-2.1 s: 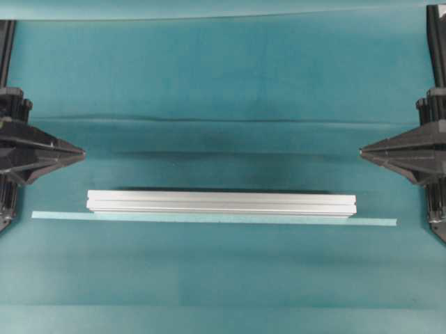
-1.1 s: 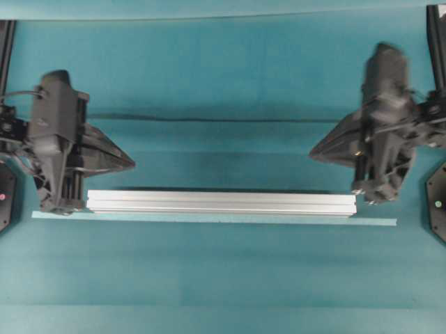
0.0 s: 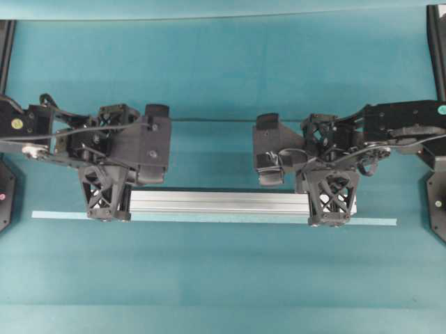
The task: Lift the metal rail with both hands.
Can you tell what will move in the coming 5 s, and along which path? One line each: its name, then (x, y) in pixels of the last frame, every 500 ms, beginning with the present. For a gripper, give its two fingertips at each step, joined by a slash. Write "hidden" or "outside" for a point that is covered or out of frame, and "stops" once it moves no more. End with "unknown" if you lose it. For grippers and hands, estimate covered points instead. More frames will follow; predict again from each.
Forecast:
silver metal rail: (222, 203) (222, 203) (222, 203) (222, 203) (222, 204) (222, 205) (222, 203) (222, 196) (219, 187) (213, 173) (216, 162)
robot's left gripper: (163, 182)/(163, 183) (162, 166)/(159, 209) (162, 176)/(157, 222) (163, 184)/(158, 227) (165, 185)/(160, 227) (165, 199)/(164, 215) (166, 199)/(164, 215) (163, 194)/(161, 211) (155, 183)/(153, 201) (146, 170)/(145, 190) (149, 156)/(147, 177)
robot's right gripper: (294, 195)/(294, 191) (291, 217)/(289, 172) (289, 220)/(287, 177) (283, 228)/(282, 186) (283, 229)/(282, 189) (281, 218)/(281, 201) (281, 218)/(281, 201) (284, 209)/(284, 191) (287, 199)/(287, 179) (289, 188)/(288, 167) (296, 182)/(297, 160)

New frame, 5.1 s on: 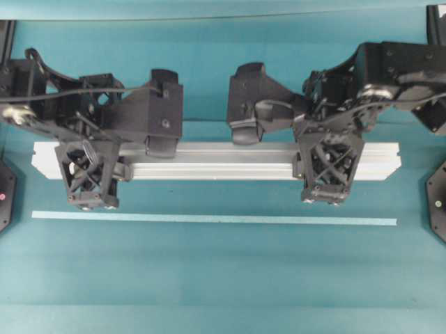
silver metal rail: (217, 161) (216, 150) (224, 132) (224, 129) (224, 126) (228, 145) (231, 165) (231, 180) (225, 188) (222, 195) (222, 199)
robot's left gripper: (148, 155)/(147, 176) (146, 142)/(144, 164) (146, 129)/(145, 153) (149, 124)/(148, 148) (149, 123)/(148, 147) (161, 143)/(160, 165) (168, 163)/(167, 182) (169, 177)/(168, 195) (165, 183)/(165, 200) (158, 191)/(158, 207) (162, 192)/(161, 208)
robot's right gripper: (297, 180)/(297, 158) (303, 171)/(304, 147) (313, 153)/(315, 128) (315, 150)/(317, 124) (315, 150)/(317, 125) (308, 168)/(310, 145) (305, 186)/(307, 166) (293, 197)/(295, 179) (284, 204)/(286, 186) (282, 212)/(284, 195) (284, 216)/(286, 199)

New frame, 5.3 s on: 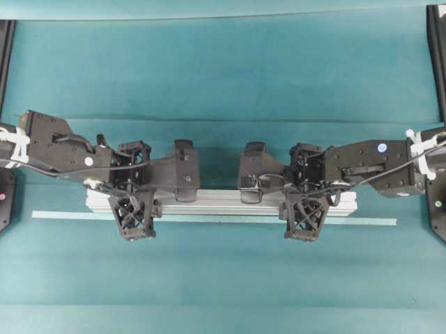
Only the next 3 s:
robot's left gripper: (162, 195)/(162, 211) (160, 197)/(160, 213) (163, 197)/(163, 213) (166, 197)/(164, 213) (165, 184)/(162, 225) (166, 172)/(162, 216) (152, 154)/(148, 204)
robot's right gripper: (284, 216)/(285, 199) (283, 218)/(284, 200) (283, 218)/(284, 201) (282, 218)/(284, 201) (283, 231)/(286, 191) (277, 220)/(282, 177) (287, 202)/(290, 153)

